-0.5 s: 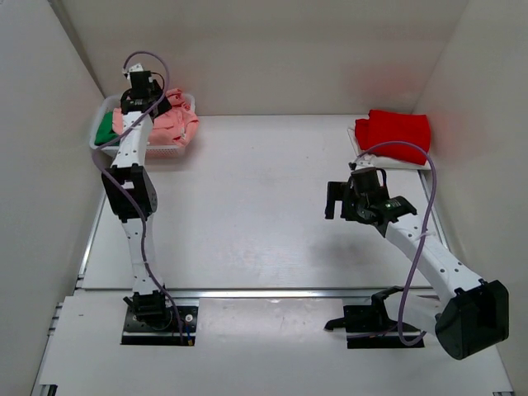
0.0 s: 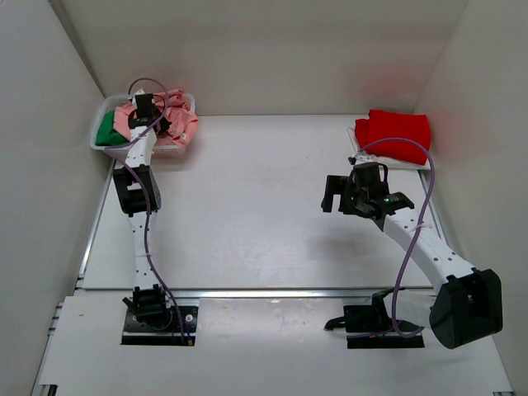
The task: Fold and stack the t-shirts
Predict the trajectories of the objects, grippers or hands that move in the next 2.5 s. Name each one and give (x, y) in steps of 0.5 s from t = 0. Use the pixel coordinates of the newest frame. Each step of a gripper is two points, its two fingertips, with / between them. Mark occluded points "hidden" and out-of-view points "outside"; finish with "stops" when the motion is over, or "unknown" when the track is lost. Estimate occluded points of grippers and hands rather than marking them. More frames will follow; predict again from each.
pink t-shirt: (160, 120) (165, 111) (255, 124) (270, 194) (272, 216) (272, 215)
robot's left gripper: (166, 127)/(166, 127) (156, 84)/(156, 84) (208, 72)/(208, 72) (235, 162)/(235, 162) (215, 157)/(215, 157) (216, 162)/(216, 162)
robot's right gripper: (323, 204)/(352, 206) (317, 208)/(347, 209) (330, 210)/(360, 213) (315, 222)/(344, 221) (322, 211)/(351, 209) (318, 212)/(321, 212)

